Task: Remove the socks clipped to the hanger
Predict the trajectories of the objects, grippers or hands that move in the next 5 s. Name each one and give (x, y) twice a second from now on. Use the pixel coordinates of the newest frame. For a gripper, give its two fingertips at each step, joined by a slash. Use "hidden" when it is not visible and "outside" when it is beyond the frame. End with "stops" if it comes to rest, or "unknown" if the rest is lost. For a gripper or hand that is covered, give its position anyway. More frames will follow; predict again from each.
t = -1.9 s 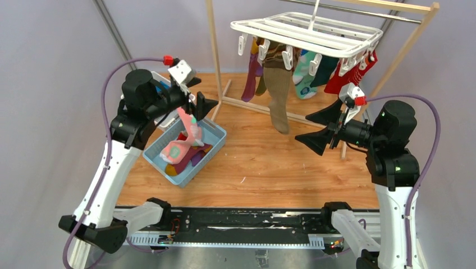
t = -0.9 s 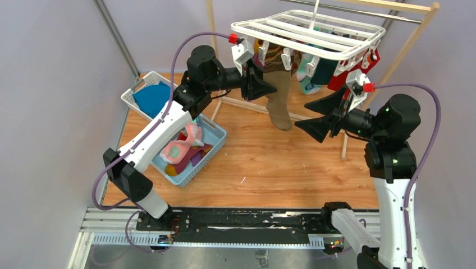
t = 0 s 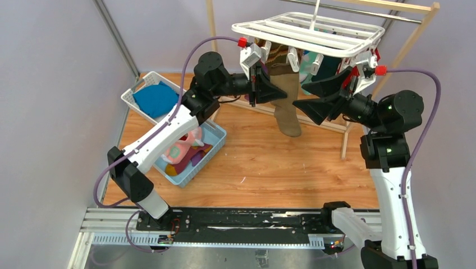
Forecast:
tan ribbed sock: (286, 97) (292, 100) (296, 103) (297, 100) (298, 101) (299, 103) (298, 100) (294, 100) (280, 103) (234, 102) (186, 139)
robot's left gripper: (288, 94)/(288, 94) (293, 97)/(293, 97) (296, 94)/(297, 95) (298, 96)/(298, 96) (301, 99)/(301, 99) (301, 99)/(301, 99) (301, 99)/(301, 99) (296, 97)/(296, 97) (287, 99)/(287, 99) (240, 94)/(240, 94) (192, 121)/(193, 121)
robot's right gripper: (294, 100)/(302, 85) (301, 79)/(312, 65) (302, 68)/(314, 58) (301, 61)/(311, 52) (296, 60)/(302, 54) (299, 57)/(302, 52) (300, 55)/(302, 52) (301, 55)/(303, 53) (302, 54)/(304, 52) (295, 80)/(305, 70) (289, 112)/(301, 98)

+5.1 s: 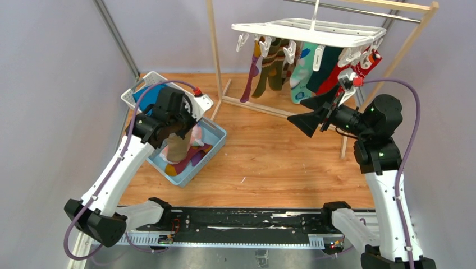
tan ribbed sock: (178, 144) (185, 156) stops
red snowflake sock: (362, 69) (361, 72) (352, 88) (352, 87) (348, 90) (350, 88) (351, 76) (356, 80) (353, 75) (353, 76) (351, 78)
purple sock: (251, 71) (255, 69) (252, 60) (256, 65) (256, 62) (255, 67) (253, 65) (252, 69) (252, 71) stops
mint green patterned sock: (303, 74) (311, 75) (306, 75) (312, 78) (312, 77) (312, 77) (307, 74) stops
robot's left gripper: (189, 124)/(190, 124) (171, 123)/(187, 136) (186, 96)/(204, 113) (194, 100)/(210, 118) (197, 100)/(212, 119) (198, 100)/(213, 119) (199, 100)/(214, 119) (199, 100)/(214, 119) stops
robot's right gripper: (289, 116)/(300, 101) (292, 138)/(305, 120) (325, 132)/(353, 115) (352, 92)/(385, 83) (368, 79)/(397, 74) (366, 72)/(385, 68) (368, 69)/(371, 68) (366, 74)/(372, 72) (372, 62)/(384, 58) (371, 52)/(383, 47) (364, 51)/(374, 46)

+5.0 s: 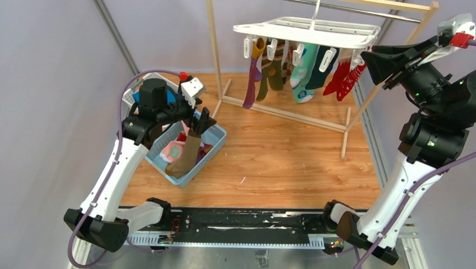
red snowflake sock: (351, 79) (340, 85) (342, 98) (344, 89) (351, 85) (348, 81) (348, 82) (348, 83) (341, 91) (336, 98) (337, 95)
white clip hanger: (308, 32) (296, 27) (298, 25) stops
purple sock: (254, 74) (250, 63) (256, 55) (262, 56) (256, 52) (254, 62) (253, 61) (251, 59) (254, 52) (276, 51) (260, 49)
mint green patterned sock: (304, 73) (302, 72) (314, 73) (317, 73) (311, 76) (312, 72) (311, 73) (309, 74) (312, 77) (323, 80) (315, 81)
olive striped socks: (271, 68) (270, 58) (283, 57) (285, 61) (281, 55) (278, 61) (277, 59) (276, 57) (282, 53) (303, 60) (287, 56)
robot's left gripper: (202, 102)/(217, 120) (203, 103)/(217, 120) (204, 103)/(218, 120) (189, 60)/(211, 83) (212, 24)/(232, 46) (241, 31)/(259, 42) (249, 28)/(263, 37) (249, 29)/(253, 31) (232, 20)/(235, 21) (219, 23)/(233, 25) (208, 54)/(224, 61)
robot's right gripper: (364, 50)/(374, 45) (327, 65)/(333, 61) (300, 80)/(306, 73) (298, 117)/(310, 103) (304, 121)/(316, 109) (307, 124)/(321, 112) (308, 125)/(321, 113) (311, 126)/(324, 116) (316, 126)/(330, 116) (323, 126)/(339, 116) (346, 109)/(378, 100)

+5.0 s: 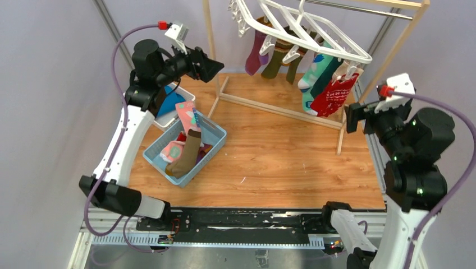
red snowflake sock: (337, 95) (341, 92) (345, 90) (348, 98) (340, 104) (343, 99) (346, 92) (336, 98) (326, 105) (313, 110) (303, 111)
purple sock: (258, 48) (253, 53) (247, 61) (254, 56) (258, 50) (255, 51) (251, 53) (267, 41) (281, 33) (290, 33) (305, 35)
mint green patterned sock: (315, 81) (311, 78) (306, 76) (312, 80) (314, 82) (312, 77) (310, 71) (322, 67) (332, 64) (337, 75) (343, 96)
olive striped socks: (286, 56) (280, 55) (274, 60) (280, 59) (282, 56) (280, 53) (276, 51) (296, 43) (314, 39) (324, 42) (336, 47)
robot's left gripper: (207, 55)/(223, 63) (209, 64)/(224, 73) (210, 63)/(225, 72) (206, 67)/(222, 79) (200, 44)/(216, 64) (261, 17)/(279, 42) (262, 11)/(288, 32) (247, 15)/(274, 30) (232, 11)/(259, 23) (227, 8)/(254, 17) outside/(244, 3)
robot's right gripper: (346, 105)/(378, 96) (343, 66)/(361, 61) (356, 57)/(361, 56) (355, 64)/(359, 63) (348, 67)/(351, 66) (338, 69)/(341, 68) (339, 75)/(343, 73) (339, 80)/(356, 74) (341, 85)/(368, 76) (336, 91)/(363, 80) (338, 89)/(366, 79)

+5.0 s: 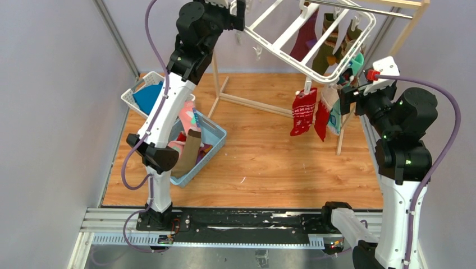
red snowflake sock: (303, 111) (286, 105) (285, 104) (277, 102) (269, 100) (263, 98) (261, 103) (260, 103) (259, 104) (257, 104) (264, 105)
purple sock: (306, 35) (302, 38) (310, 41) (313, 41) (317, 41) (324, 44) stops
mint green patterned sock: (344, 97) (325, 102) (320, 105) (316, 107) (311, 111) (304, 118) (306, 116) (304, 124) (305, 115) (309, 120) (310, 119)
olive striped socks: (336, 47) (331, 50) (331, 53) (333, 53) (335, 54) stops
robot's left gripper: outside/(244, 3) outside outside (211, 33)/(235, 51) (247, 73)/(257, 94) (265, 75)/(268, 90) (261, 84)/(260, 87) (260, 82)/(260, 83) (258, 82)/(258, 83) (260, 87)/(260, 88) (264, 89)/(265, 90)
robot's right gripper: (338, 89)/(366, 78) (311, 85)/(331, 72) (300, 87)/(316, 73) (288, 97)/(301, 81) (290, 89)/(304, 77) (291, 90)/(306, 77) (289, 95)/(303, 82) (286, 105)/(297, 91) (275, 110)/(282, 97) (279, 106)/(288, 93) (272, 109)/(281, 94)

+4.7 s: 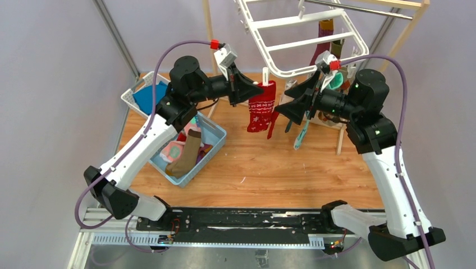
red snowflake sock: (261, 106) (265, 105) (268, 105) (270, 106) (271, 109) (271, 110) (271, 110) (271, 109) (272, 112) (273, 114) (268, 118)
robot's left gripper: (263, 89)/(264, 89) (266, 88)/(266, 88) (267, 87)/(268, 87) (256, 78)/(262, 87) (264, 66)/(270, 73) (270, 68)/(270, 76) (275, 70)/(273, 74) (274, 71)/(272, 74) (272, 69)/(271, 71) (270, 68)/(269, 69) (258, 72)/(258, 78)
robot's right gripper: (275, 107)/(284, 93) (271, 110)/(279, 96) (271, 106)/(271, 104) (272, 108)/(272, 107) (273, 113)/(273, 112) (273, 113)/(273, 113) (273, 113)/(274, 113) (273, 113)/(274, 112) (274, 114)/(275, 113) (277, 119)/(277, 118) (278, 130)/(278, 129)

